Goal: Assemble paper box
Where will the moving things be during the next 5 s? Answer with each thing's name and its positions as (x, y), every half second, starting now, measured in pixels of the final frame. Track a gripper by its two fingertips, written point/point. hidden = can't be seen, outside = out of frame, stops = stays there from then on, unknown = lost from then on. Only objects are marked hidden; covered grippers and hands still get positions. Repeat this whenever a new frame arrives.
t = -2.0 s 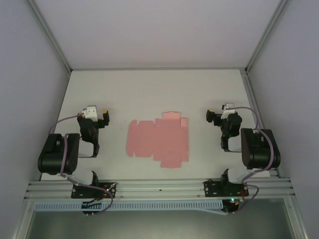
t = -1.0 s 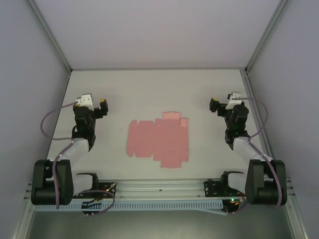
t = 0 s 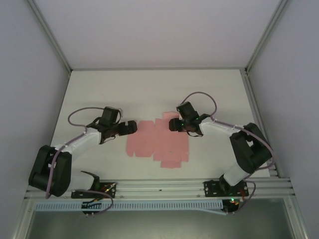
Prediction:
pink paper box: (160, 140) (160, 139) (161, 138) (161, 136) (161, 123) (166, 108) (168, 107) (167, 106) (167, 109) (165, 118) (160, 132)
robot's left gripper: (119, 129)/(134, 126) (124, 135)/(138, 131) (132, 136)/(144, 133) (142, 130)/(142, 130) (142, 121)/(142, 121) (143, 109)/(143, 109) (143, 109)/(143, 109) (143, 108)/(143, 109) (141, 107)/(143, 108) (126, 114)/(141, 114) (120, 115)/(136, 114)
robot's right gripper: (171, 125)/(179, 125) (173, 128)/(179, 128) (174, 127)/(180, 128) (175, 126)/(180, 127) (179, 115)/(193, 116) (195, 113)/(208, 113) (191, 112)/(199, 110) (194, 113)/(196, 112) (193, 116)/(193, 116) (190, 125)/(190, 125) (181, 123)/(182, 123)

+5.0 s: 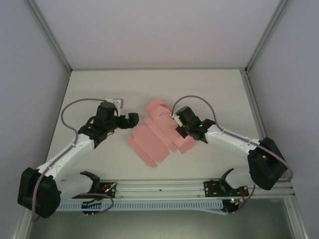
pink paper box: (160, 132) (159, 140) (158, 137) (156, 136) (155, 135) (155, 135) (155, 135) (155, 135) (155, 135) (157, 135) (160, 137)
robot's left gripper: (120, 115)/(136, 114) (117, 115)/(134, 114) (121, 115)/(138, 114) (130, 115)/(147, 115) (133, 115)/(150, 115) (123, 118)/(139, 116) (120, 129)/(132, 128) (131, 126)/(135, 126) (134, 124)/(137, 124) (145, 123)/(145, 123) (155, 127)/(155, 127)
robot's right gripper: (182, 123)/(182, 123) (169, 120)/(169, 120) (167, 118)/(167, 118) (168, 119)/(168, 119) (170, 120)/(170, 120) (170, 119)/(170, 119) (173, 118)/(173, 118) (172, 119)/(172, 119) (172, 119)/(172, 119) (175, 119)/(175, 119) (178, 122)/(178, 122)

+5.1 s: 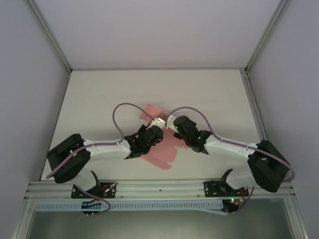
robot's left gripper: (154, 126)/(154, 126) (152, 125)/(153, 126) (122, 115)/(141, 118) (97, 113)/(114, 107) (119, 106)/(134, 104) (137, 108)/(150, 113) (135, 111)/(149, 116) (122, 112)/(136, 115) (138, 119)/(146, 126) (144, 119)/(151, 125) (144, 120)/(152, 126)
robot's right gripper: (178, 122)/(178, 122) (176, 121)/(176, 121) (175, 120)/(175, 120) (175, 120)/(175, 120) (175, 120)/(175, 119) (175, 120)/(175, 119) (175, 120)/(175, 120) (172, 120)/(172, 119) (170, 118)/(170, 118) stops

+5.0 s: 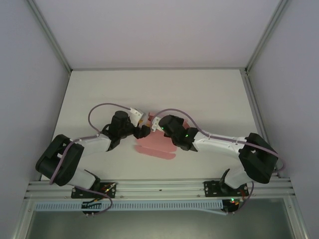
pink paper box: (160, 135) (161, 137) (162, 139) (162, 140) (161, 140) (160, 140) (160, 141) (159, 141) (157, 142) (156, 142) (154, 141)
robot's left gripper: (144, 120)/(152, 126) (141, 124)/(149, 130) (146, 125)/(153, 130) (150, 125)/(151, 125) (150, 124)/(150, 124) (149, 123)/(149, 123) (143, 123)/(147, 125) (147, 124)/(147, 124) (147, 124)/(147, 124) (147, 124)/(147, 124) (145, 124)/(146, 125)
robot's right gripper: (169, 119)/(169, 119) (169, 122)/(169, 122) (169, 122)/(169, 122) (169, 124)/(169, 124) (168, 124)/(168, 124) (167, 124)/(167, 124) (166, 125)/(166, 125) (164, 127)/(166, 124) (166, 108)/(178, 100) (157, 116)/(164, 111) (153, 119)/(159, 114)

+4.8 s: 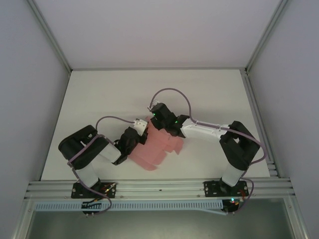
pink paper box: (155, 142) (154, 140) (154, 137) (153, 134) (154, 132) stops
robot's left gripper: (146, 124)/(147, 125) (145, 124)/(145, 124) (141, 115)/(141, 115) (141, 118)/(141, 118) (143, 117)/(143, 117) (141, 116)/(141, 116) (140, 113)/(140, 113) stops
robot's right gripper: (153, 119)/(160, 114) (154, 117)/(161, 112) (186, 105)/(205, 103) (173, 120)/(187, 115) (168, 119)/(182, 115) (175, 119)/(192, 116) (179, 129)/(196, 128) (182, 134)/(200, 133) (177, 126)/(194, 124) (181, 135)/(197, 133) (173, 120)/(189, 116)

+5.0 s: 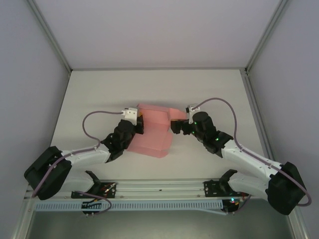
robot's right gripper: (173, 120)/(189, 116) (173, 123)/(190, 119) (164, 122)/(179, 118) (185, 116)/(202, 114) (190, 118)/(206, 120) (166, 123)/(178, 120) (170, 120)/(184, 117) (177, 124)/(190, 121) (164, 123)/(174, 118) (163, 118)/(170, 116) (170, 111)/(170, 111)

